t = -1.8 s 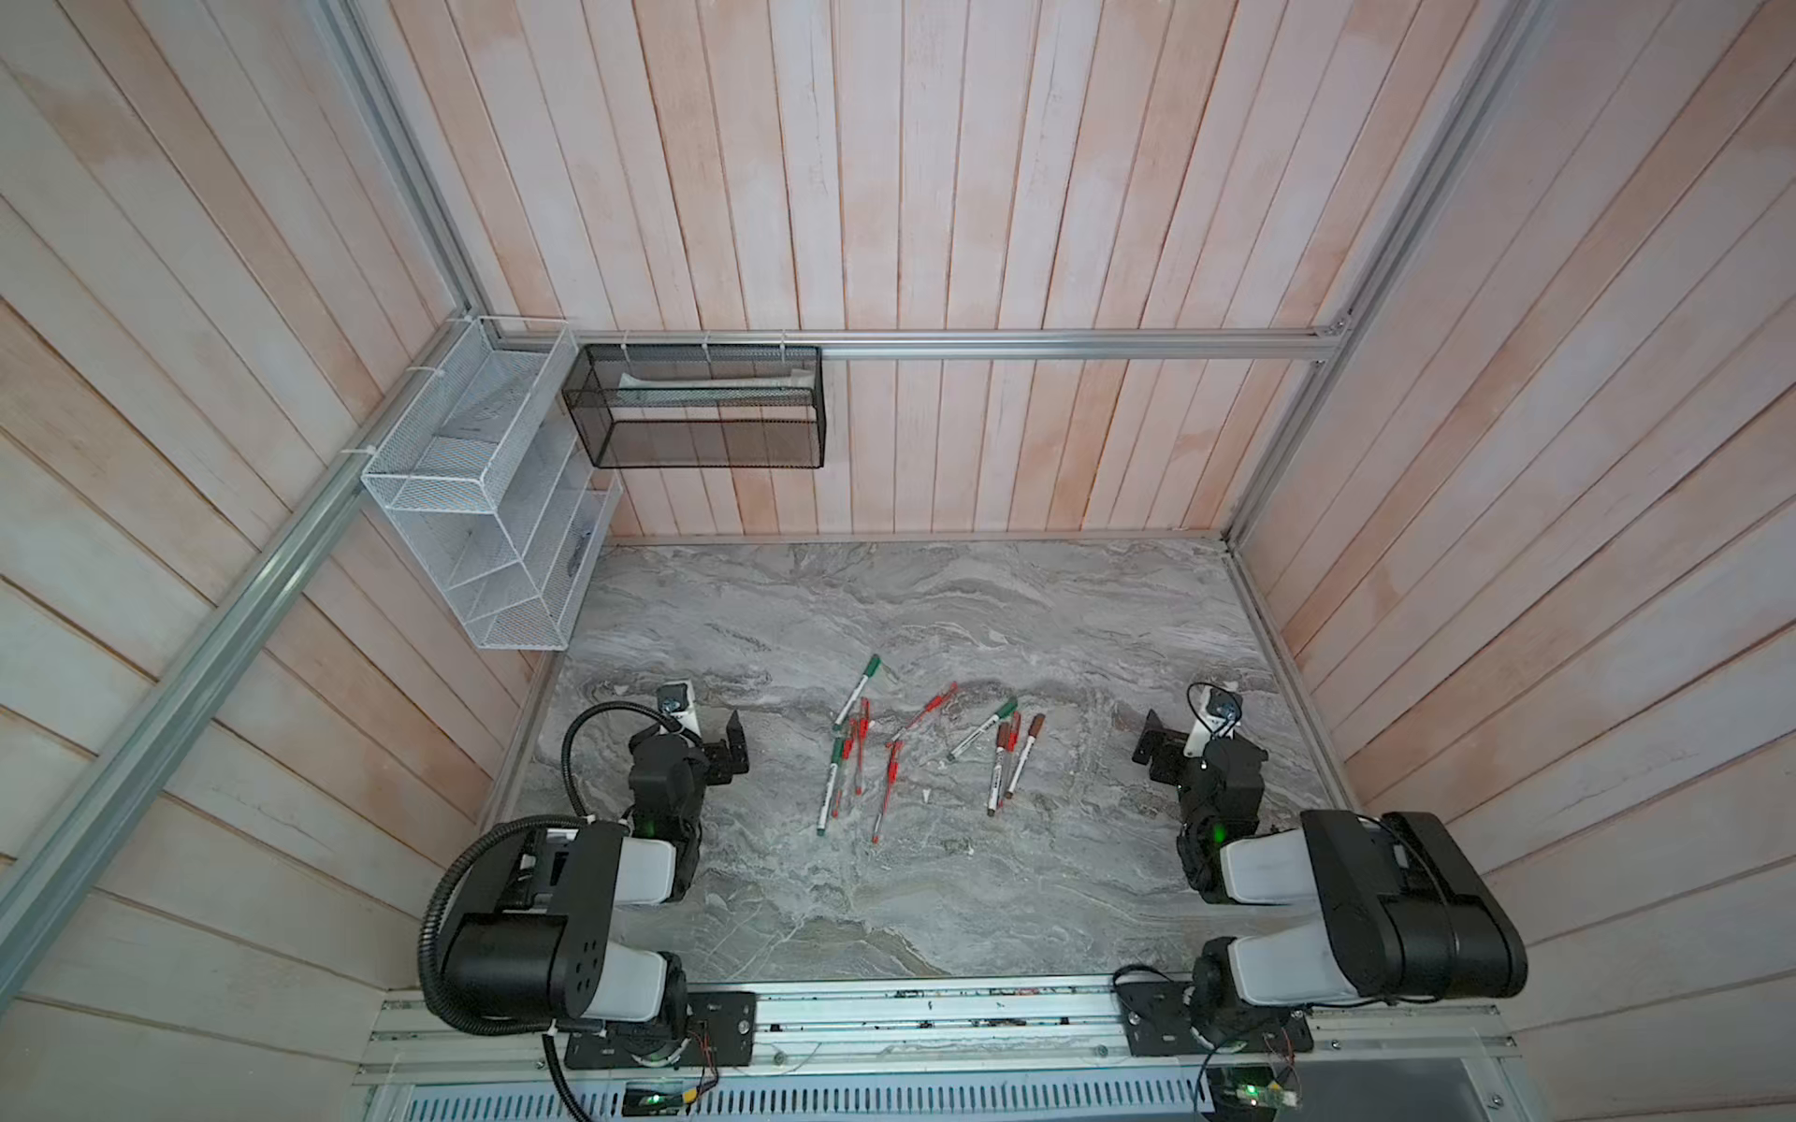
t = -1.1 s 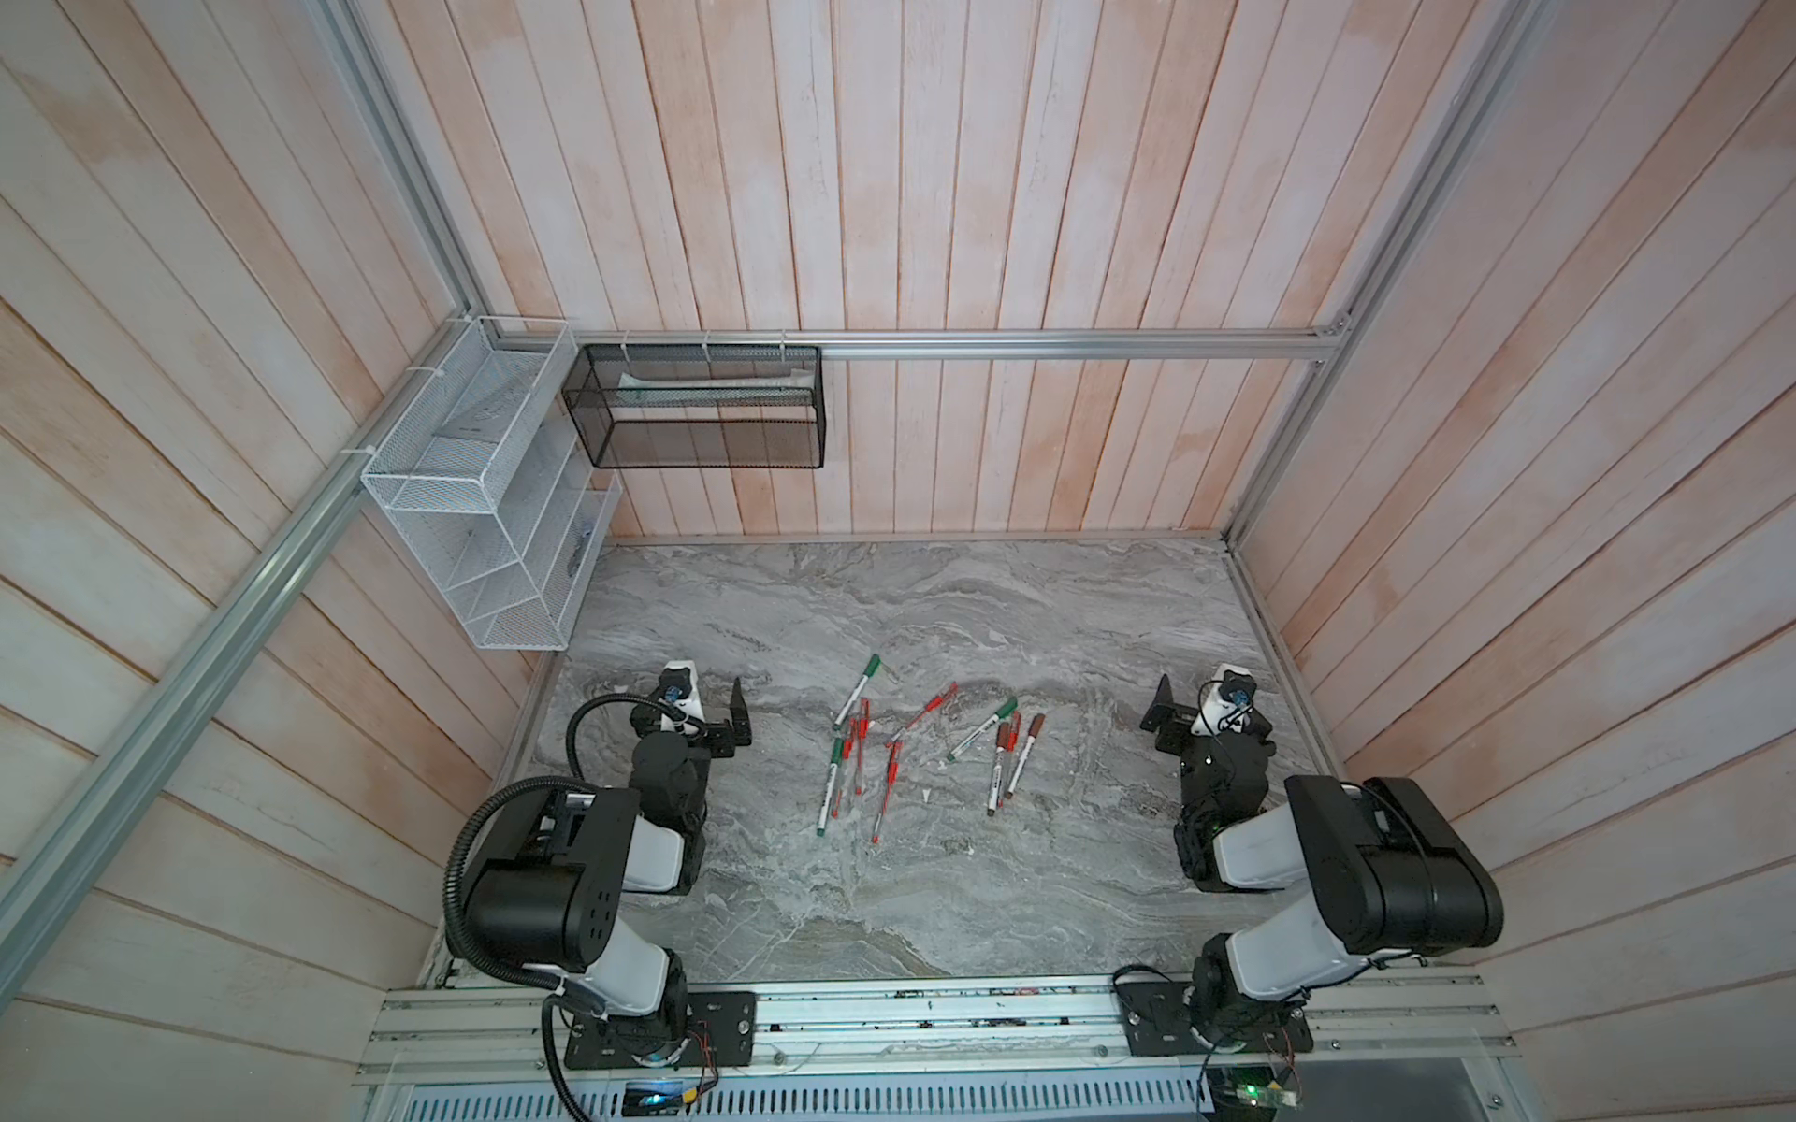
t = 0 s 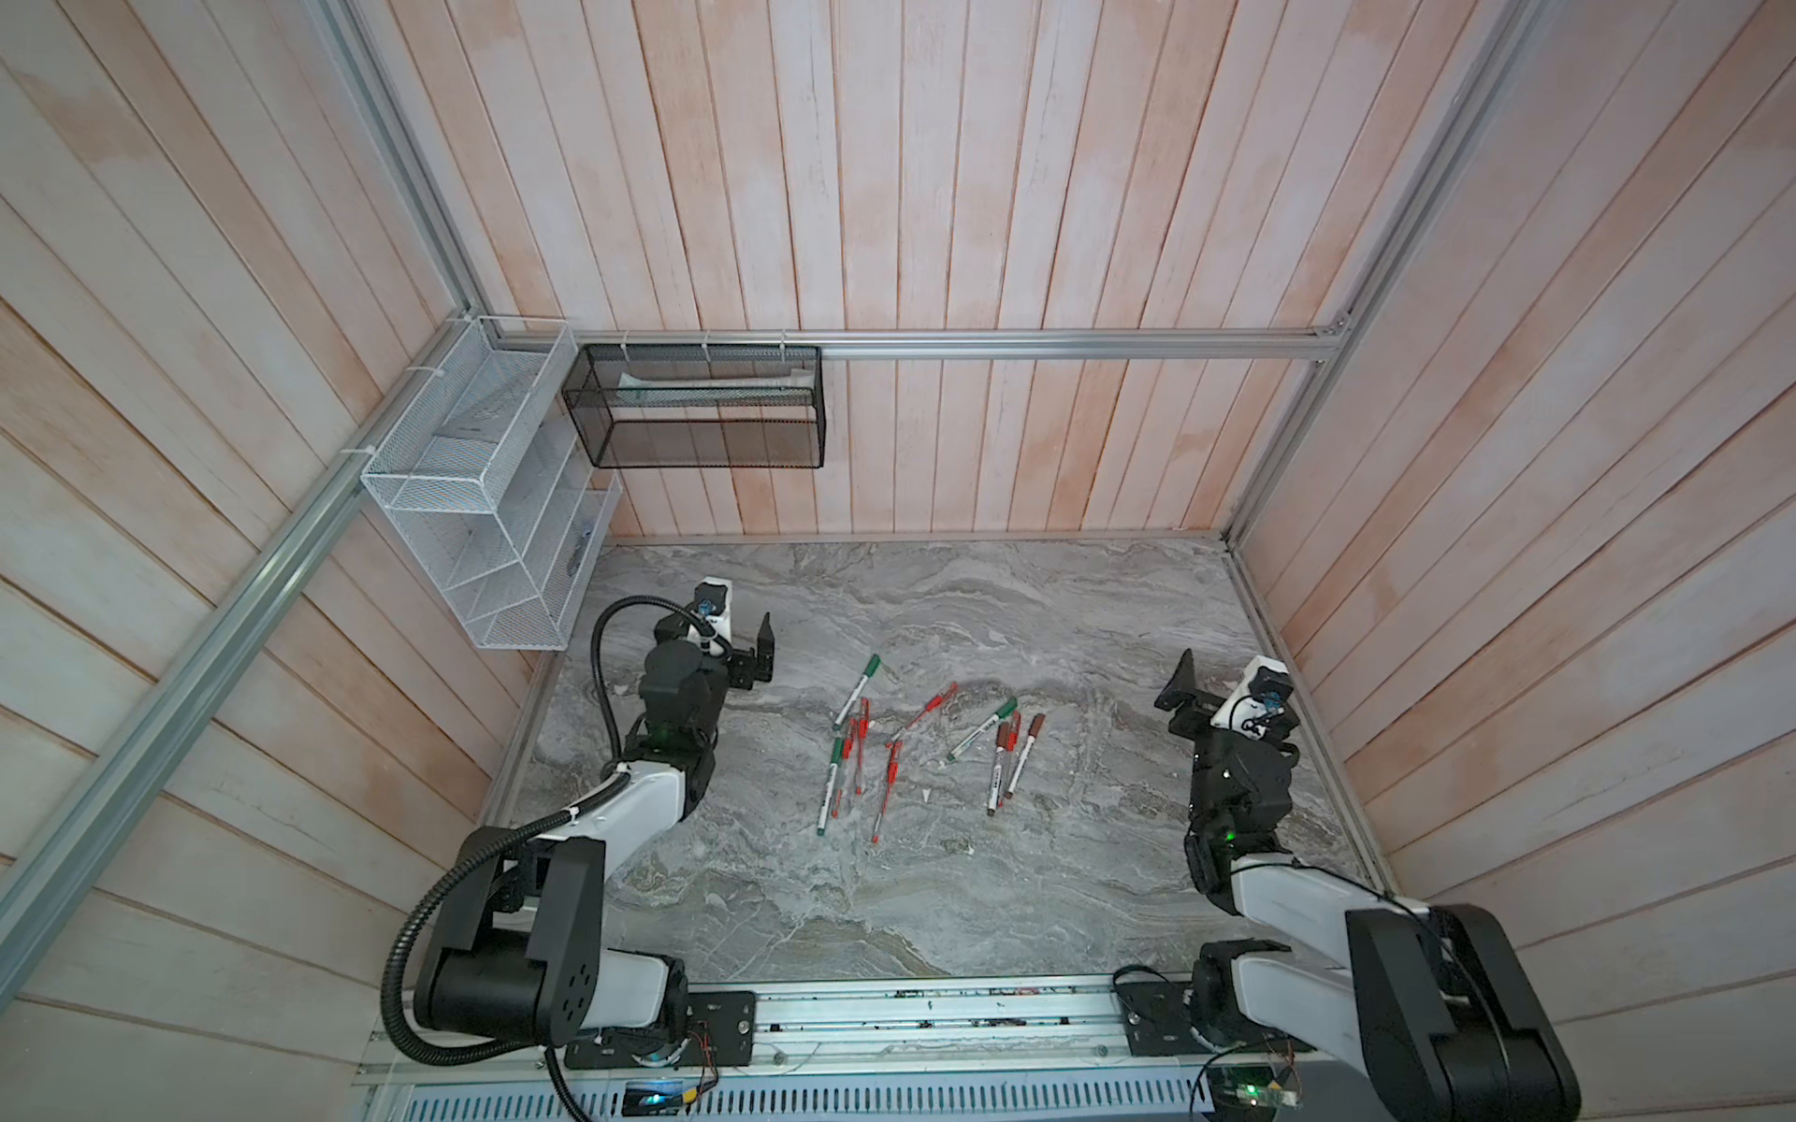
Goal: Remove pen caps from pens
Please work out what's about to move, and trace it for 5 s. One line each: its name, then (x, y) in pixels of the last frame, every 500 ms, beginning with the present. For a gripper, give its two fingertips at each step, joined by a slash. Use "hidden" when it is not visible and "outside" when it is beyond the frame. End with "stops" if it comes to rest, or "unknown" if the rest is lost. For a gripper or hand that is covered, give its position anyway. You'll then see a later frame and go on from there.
white marker pen: (856, 690) (856, 690) (856, 690) (856, 690) (855, 689) (848, 682) (831, 672) stops
green pen cap: (873, 665) (873, 665) hidden hidden hidden hidden hidden (853, 637) stops
robot's left gripper: (694, 608)/(765, 619) (770, 559)/(831, 582) (845, 639)/(888, 659) (851, 656)/(877, 665) (853, 676)/(869, 682) (852, 674)/(857, 676) (836, 675)/(841, 677) (839, 649)/(844, 652) (837, 649)/(841, 652) (841, 650)/(845, 654) (833, 647)/(853, 662)
robot's right gripper: (1188, 653)/(1263, 677) (1203, 619)/(1276, 647) (1181, 654)/(1257, 672) (1176, 660)/(1252, 677) (1175, 661)/(1251, 678) (1167, 661)/(1242, 676) (1133, 640)/(1201, 651) (972, 615)/(1006, 620) (876, 615)/(891, 626) (845, 616)/(851, 625) (843, 626)/(846, 629)

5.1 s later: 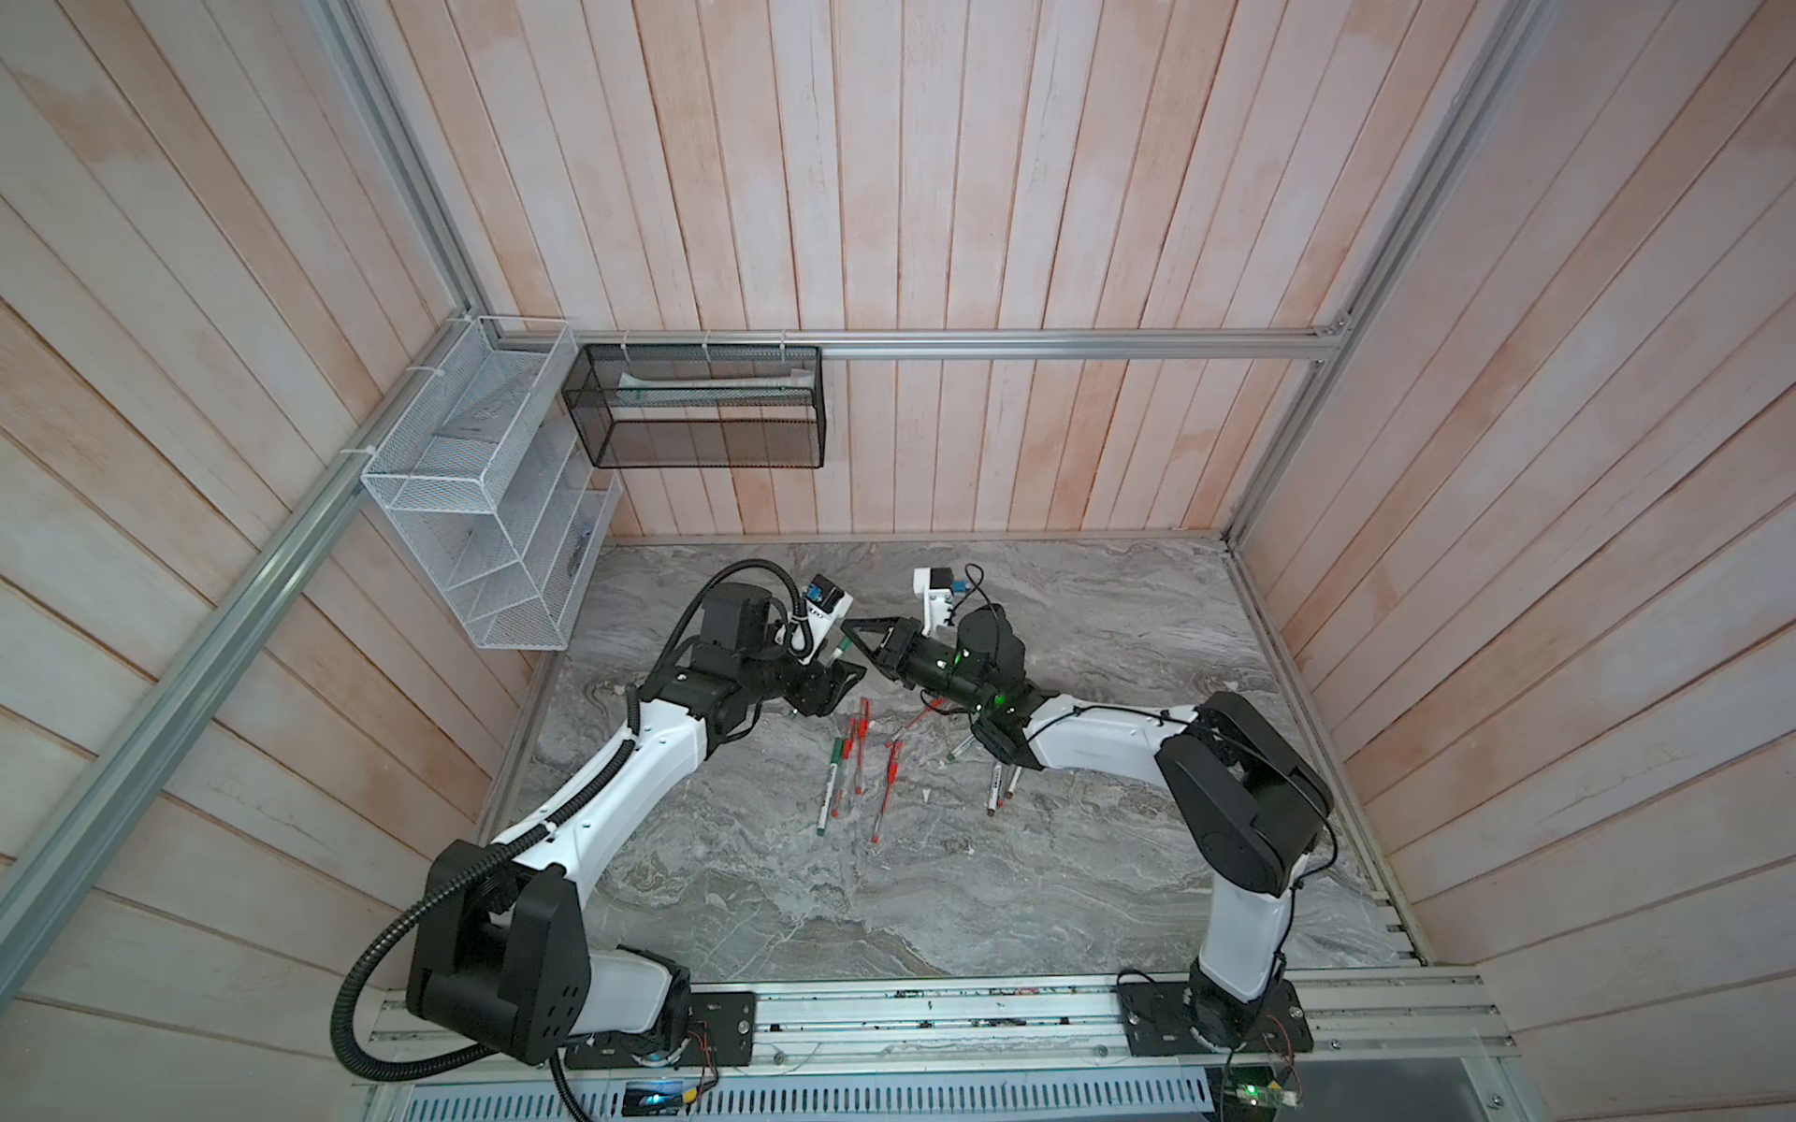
white marker pen: (828, 668) (835, 665) (841, 669) (853, 693) (775, 645) (710, 654) (716, 682) (727, 702) stops
green pen cap: (848, 640) (858, 634) (866, 634) (965, 555) (1036, 578) (1108, 620) (1142, 648) (1144, 666) (1153, 662) hidden hidden
robot's left gripper: (827, 645)/(862, 673) (839, 661)/(854, 675) (848, 670)/(852, 673) (863, 703)/(866, 708) (789, 657)/(794, 659) (716, 667)/(722, 666) (724, 686)/(729, 686) (728, 699)/(742, 700) (718, 679)/(748, 680) (682, 653)/(746, 664) (666, 649)/(732, 656)
robot's right gripper: (842, 625)/(845, 628) (854, 618)/(857, 620) (859, 616)/(861, 618) (966, 541)/(968, 544) (1040, 562)/(1042, 566) (1117, 603)/(1119, 607) (1151, 631)/(1153, 635) (1151, 654)/(1154, 659) (1159, 640)/(1165, 644) (1153, 657)/(1160, 660) (1122, 682)/(1129, 685)

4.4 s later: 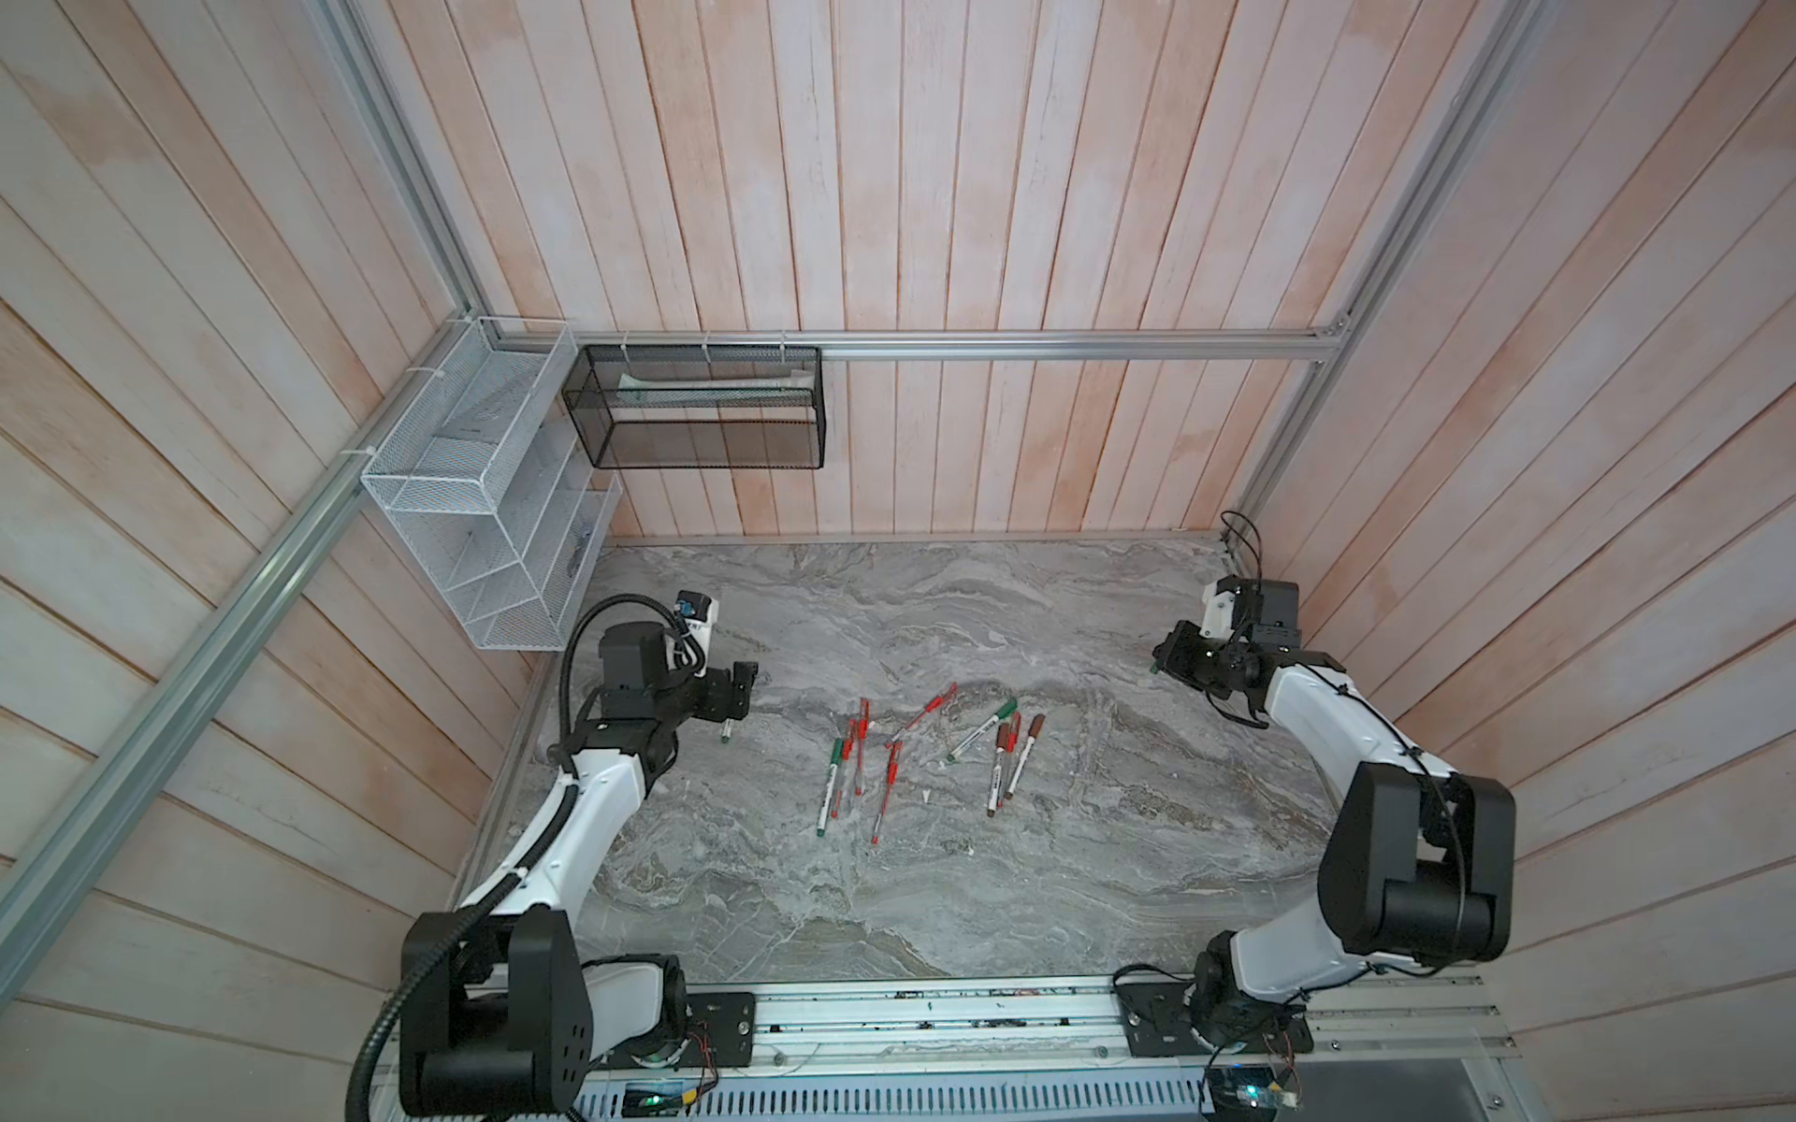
white marker pen: (828, 788) (828, 788) (828, 788) (828, 788) (828, 788) (828, 788) (826, 787) (824, 786) (819, 784) (812, 780) (798, 767)
robot's left gripper: (694, 656)/(754, 668) (667, 649)/(733, 657) (653, 649)/(720, 655) (687, 622)/(753, 639) (787, 712)/(838, 743) (816, 749)/(854, 776) (805, 756)/(835, 777) (810, 759)/(838, 779) (807, 766)/(826, 781) (817, 770)/(825, 777) (806, 754)/(811, 758)
robot's right gripper: (1156, 651)/(1162, 654) (1129, 679)/(1136, 682) (1120, 682)/(1127, 684) (1119, 678)/(1138, 683) (1142, 653)/(1177, 663) (1190, 673)/(1256, 683) (1155, 713)/(1236, 712) stops

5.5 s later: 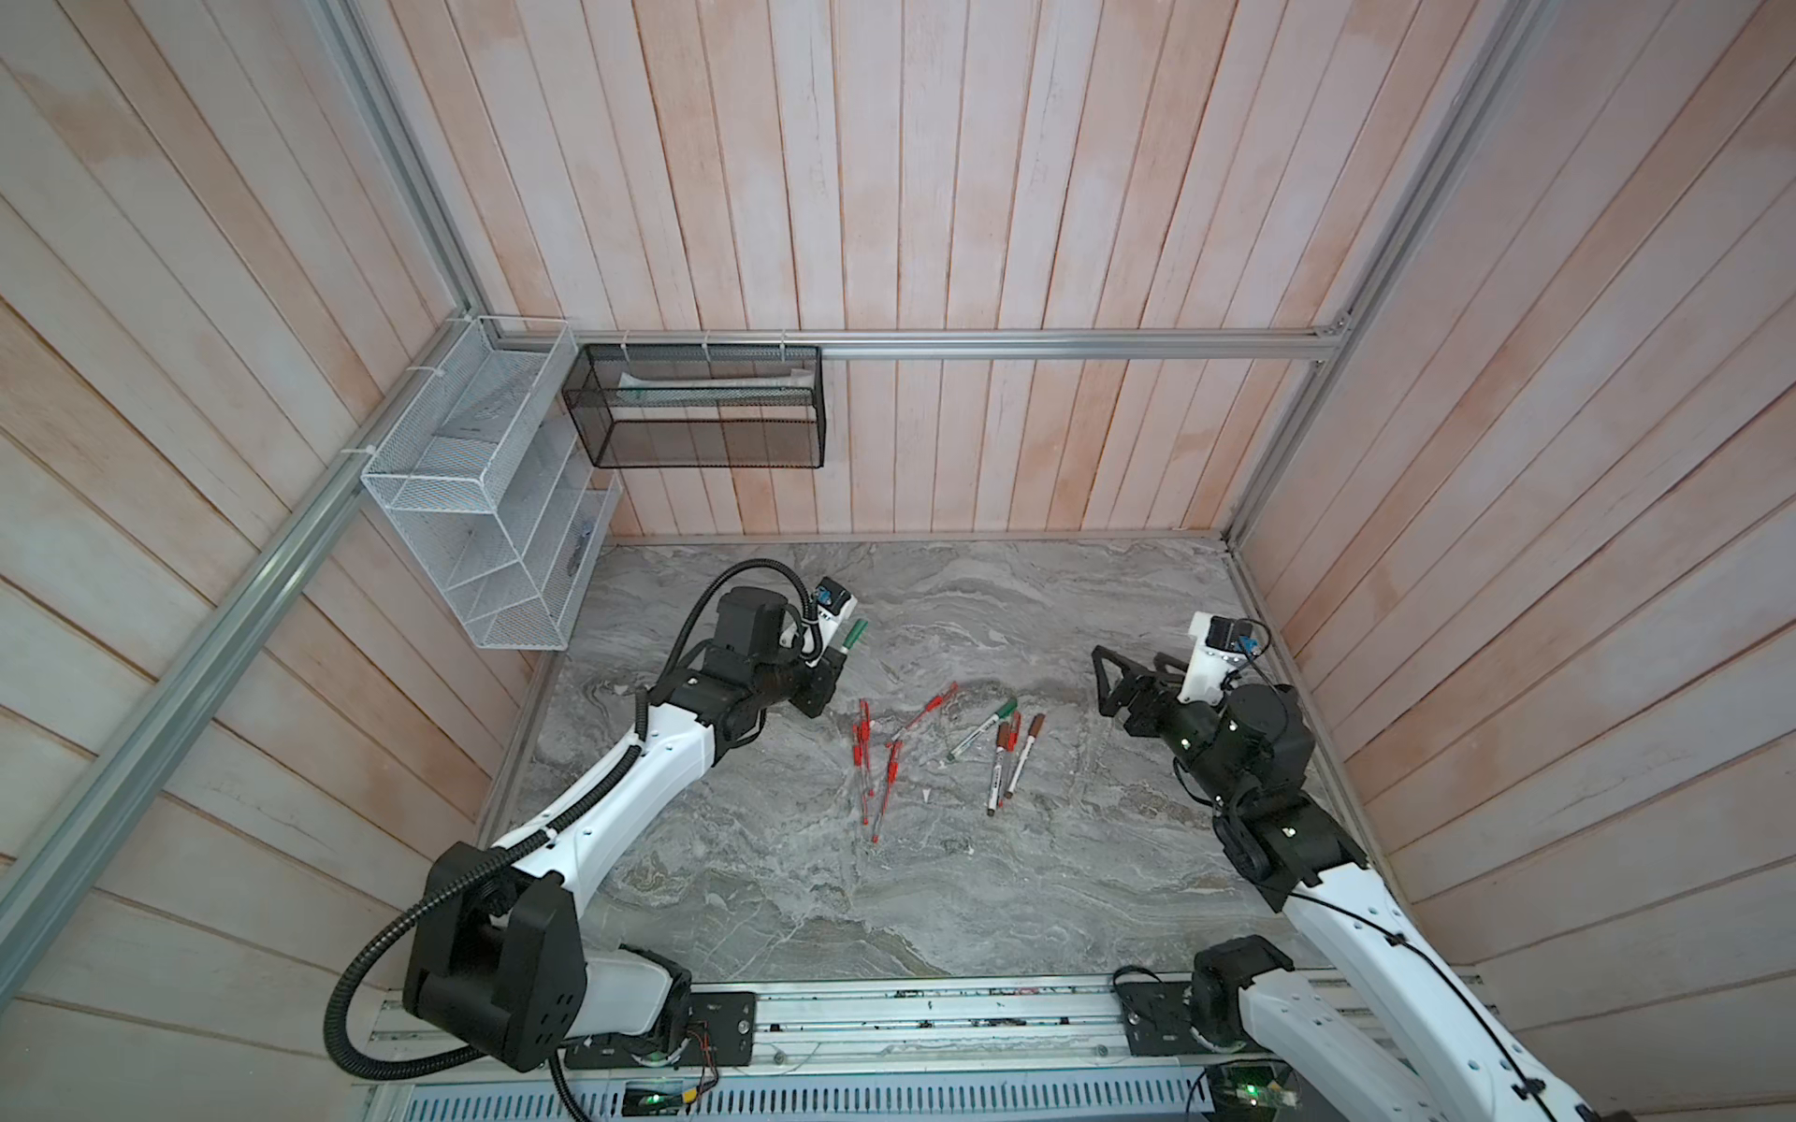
white marker pen: (828, 670) (838, 695) (846, 710) (848, 710) (848, 708) (850, 701) (852, 694) (846, 694) (816, 692) (776, 682) (763, 687)
green pen cap: (853, 634) (862, 653) (867, 666) (867, 668) (869, 667) (877, 656) (885, 645) (958, 609) (1047, 569) hidden hidden
robot's left gripper: (837, 658)/(842, 661) (856, 697)/(859, 699) (856, 694)/(858, 698) (856, 696)/(858, 699) (852, 689)/(855, 692) (847, 685)/(861, 700) (853, 695)/(856, 698) (858, 737)/(861, 740) (809, 687)/(814, 689) (775, 706)/(780, 706) (760, 706)/(765, 706)
robot's right gripper: (1099, 650)/(1156, 657) (988, 626)/(1017, 632) (925, 623)/(939, 628) (861, 640)/(868, 643) (852, 659)/(854, 659) (859, 642)/(861, 642) (862, 633)/(864, 634) (1011, 531)/(1012, 533) (1063, 576)/(1066, 578) (1102, 621)/(1107, 624) (1129, 646)/(1134, 649)

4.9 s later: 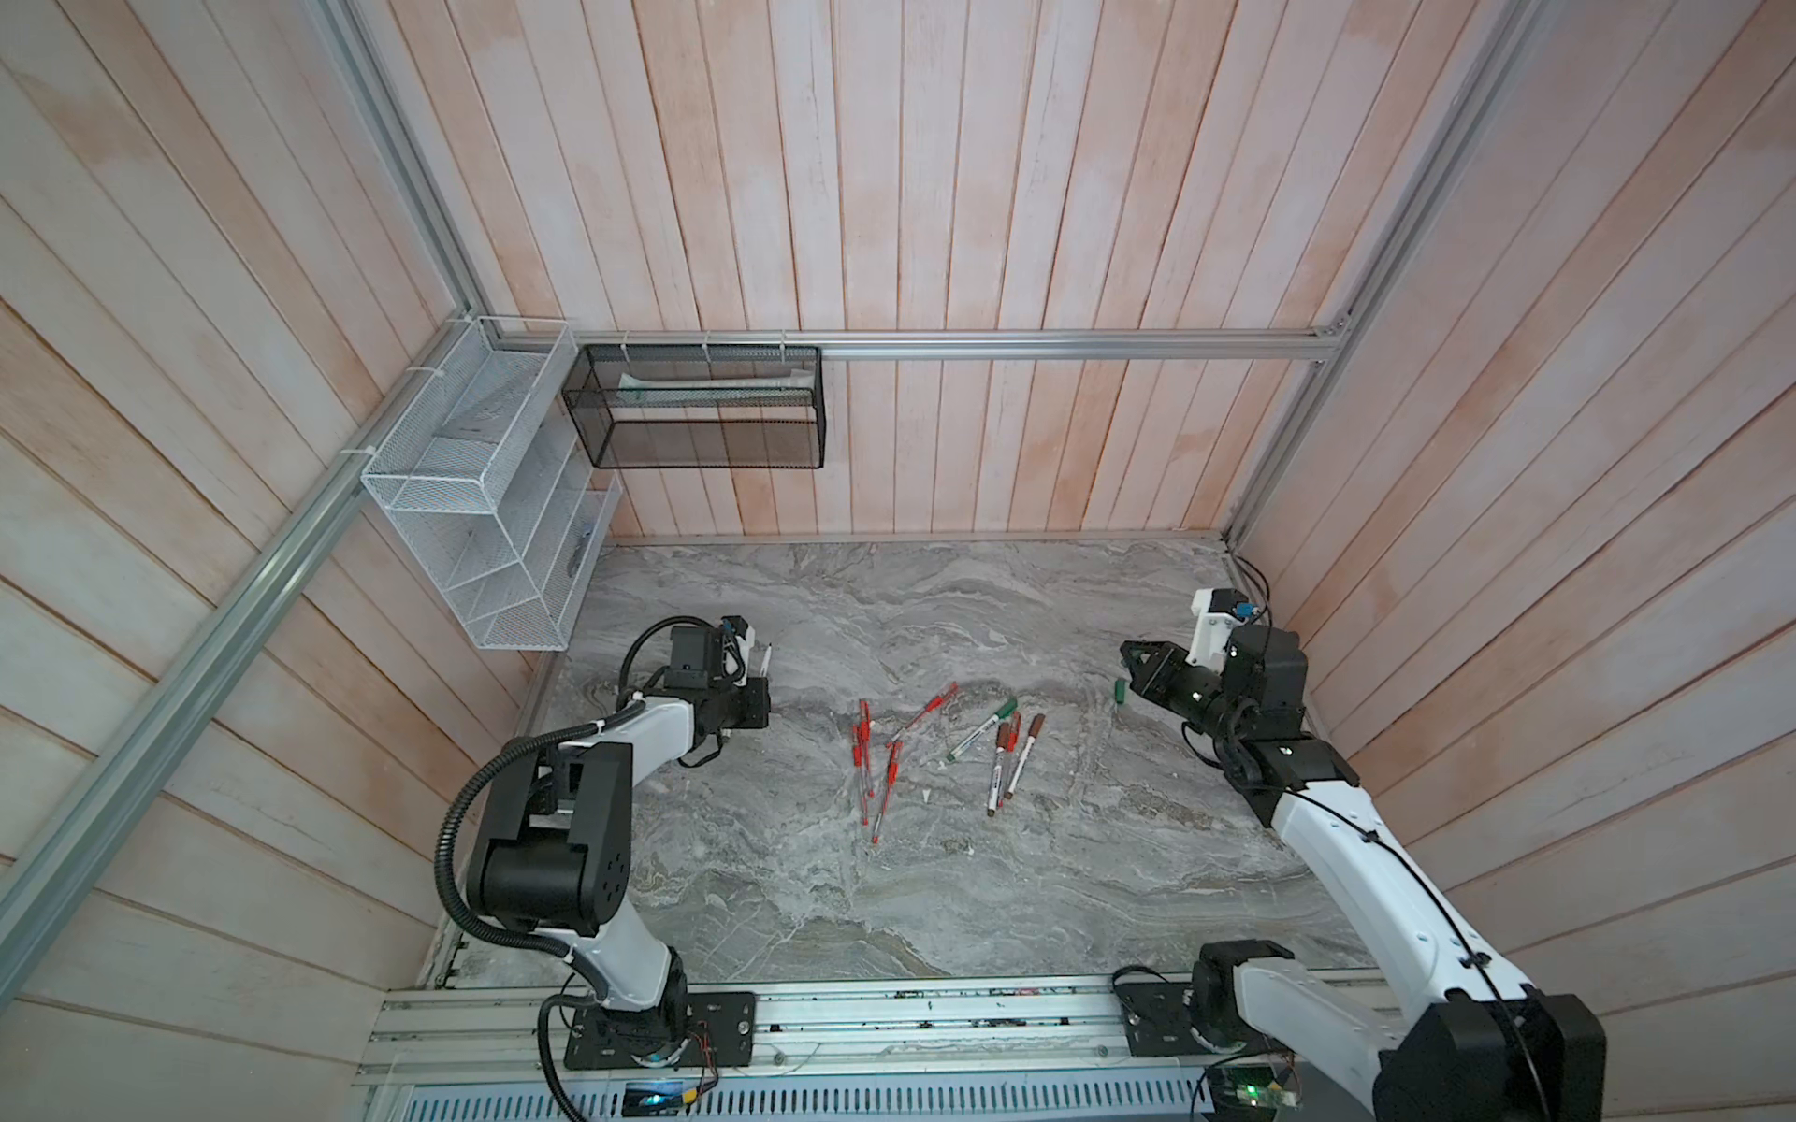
robot's left gripper: (760, 699)/(766, 699) (755, 718)/(766, 717) (748, 702)/(766, 701) (715, 667)/(763, 675) (675, 652)/(740, 661) (672, 652)/(737, 660) (673, 654)/(737, 663) (709, 648)/(770, 664) (808, 661)/(859, 694) (891, 669)/(933, 710) (952, 684)/(984, 718)
robot's right gripper: (1125, 645)/(1130, 648) (1144, 652)/(1150, 654) (1165, 662)/(1171, 665) (1167, 665)/(1173, 668) (1151, 675)/(1157, 677) (1138, 695)/(1144, 698) (1135, 695)/(1148, 699) (1152, 658)/(1173, 665) (1180, 665)/(1232, 677) (1170, 694)/(1240, 696) (1147, 718)/(1226, 707)

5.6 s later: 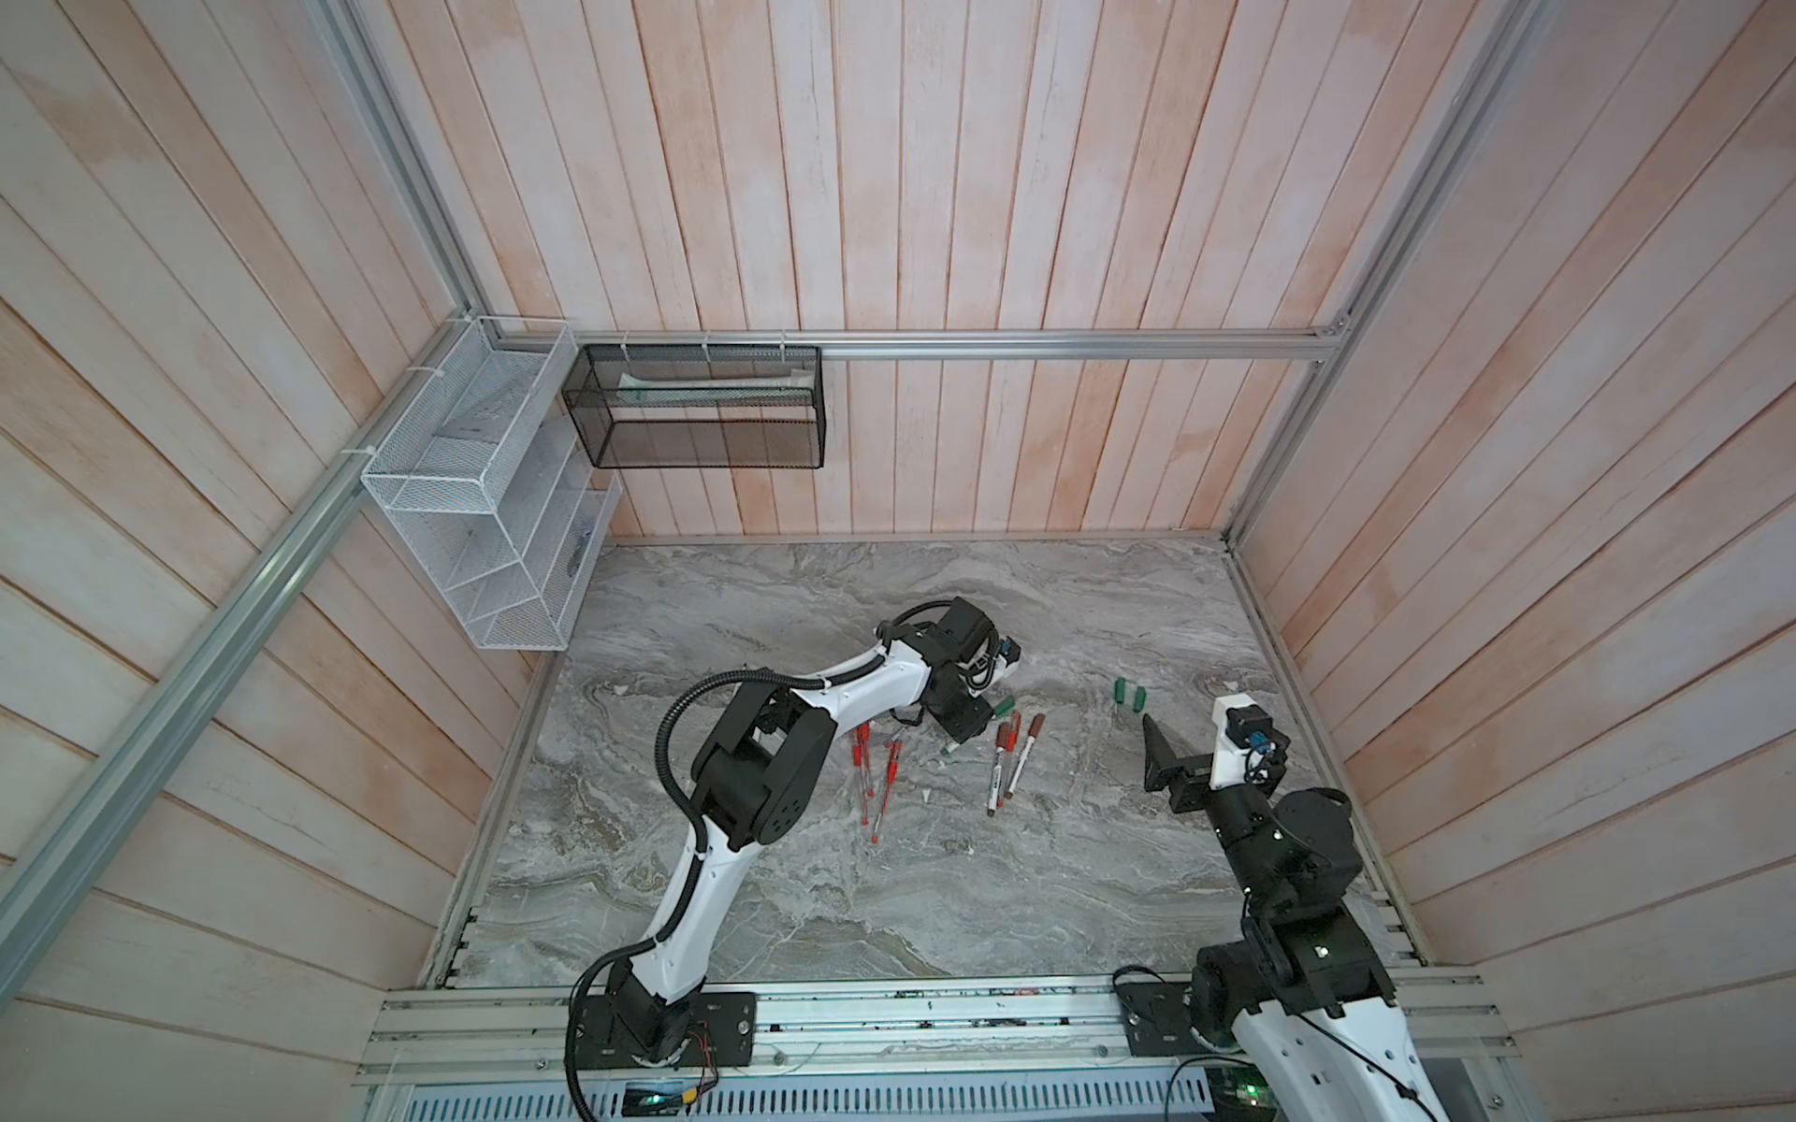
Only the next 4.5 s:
white marker pen: (976, 729) (974, 726) (951, 700) (928, 674) (899, 658) (850, 678) stops
green pen cap: (1005, 707) (1002, 704) (979, 673) (956, 642) (925, 621) (871, 638) stops
robot's left gripper: (960, 708)/(981, 731) (969, 716)/(979, 727) (972, 719)/(976, 723) (980, 686)/(984, 690) (901, 656)/(906, 659) (854, 676)/(857, 678) stops
robot's right gripper: (1148, 716)/(1227, 704) (1146, 718)/(1225, 706) (1147, 718)/(1226, 706) (1143, 719)/(1221, 706) (1127, 688)/(1193, 679) (1038, 647)/(1088, 643) (933, 603)/(959, 601) (863, 621)/(872, 621) (850, 636)/(852, 636) (846, 638)/(848, 637)

